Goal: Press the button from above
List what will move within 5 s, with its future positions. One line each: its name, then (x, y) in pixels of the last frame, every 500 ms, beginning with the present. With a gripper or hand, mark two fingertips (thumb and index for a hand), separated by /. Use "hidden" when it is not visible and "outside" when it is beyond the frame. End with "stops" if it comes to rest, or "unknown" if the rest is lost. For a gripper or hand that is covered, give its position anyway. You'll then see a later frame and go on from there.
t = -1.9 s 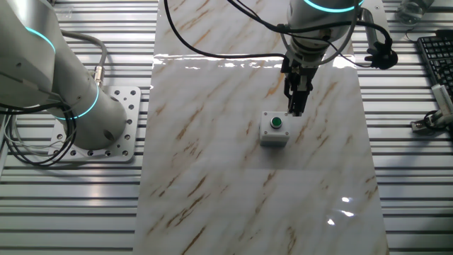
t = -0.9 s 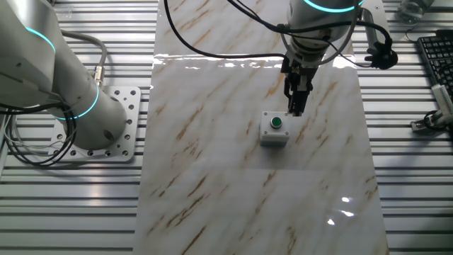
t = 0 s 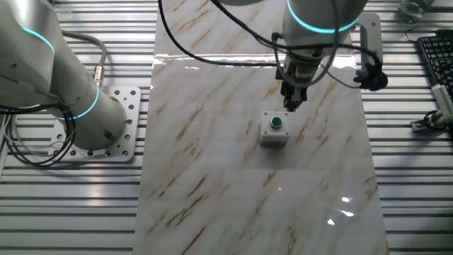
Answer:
gripper: (288, 82)/(288, 104) (288, 91)/(288, 95) (288, 93)/(288, 93) (288, 93)/(288, 93) (288, 94)/(288, 94) (288, 95)/(288, 95) (287, 97)/(287, 97) (287, 102)/(287, 102) stops

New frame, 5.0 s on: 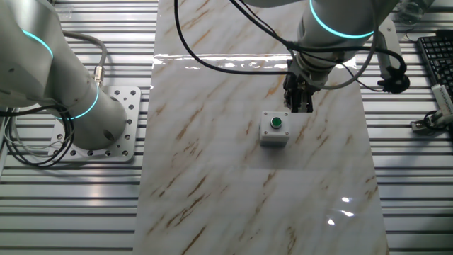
gripper: (287, 103)/(287, 103) (287, 104)/(287, 104) (288, 107)/(288, 107) (288, 111)/(288, 111) (287, 115)/(287, 115) (286, 118)/(286, 118) (279, 117)/(279, 117) (280, 118)/(280, 118) stops

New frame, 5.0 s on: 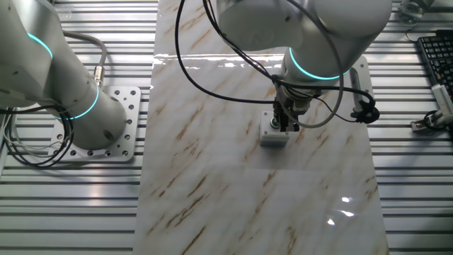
gripper: (278, 121)/(278, 121) (279, 121)/(279, 121) (279, 121)/(279, 121) (276, 121)/(276, 121) (275, 122)/(275, 122) (275, 123)/(275, 123) (279, 123)/(279, 123) (293, 125)/(293, 125) (308, 131)/(308, 131) (329, 139)/(329, 139) (347, 147)/(347, 147)

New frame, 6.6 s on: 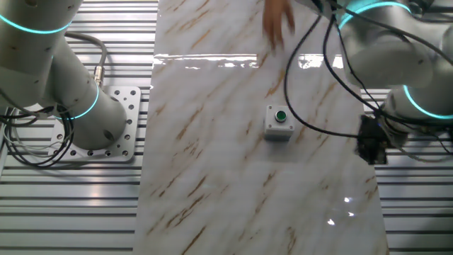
grey box with green button: (280, 123) (280, 123) (269, 118) (263, 113) (260, 117) stops
human hand: (292, 32)/(282, 48) outside outside outside (275, 98)/(256, 98) outside outside outside outside outside outside
gripper: (357, 153)/(357, 153) (316, 136)/(316, 136) (278, 119)/(278, 119) (263, 110)/(263, 110) (265, 108)/(265, 108) stops

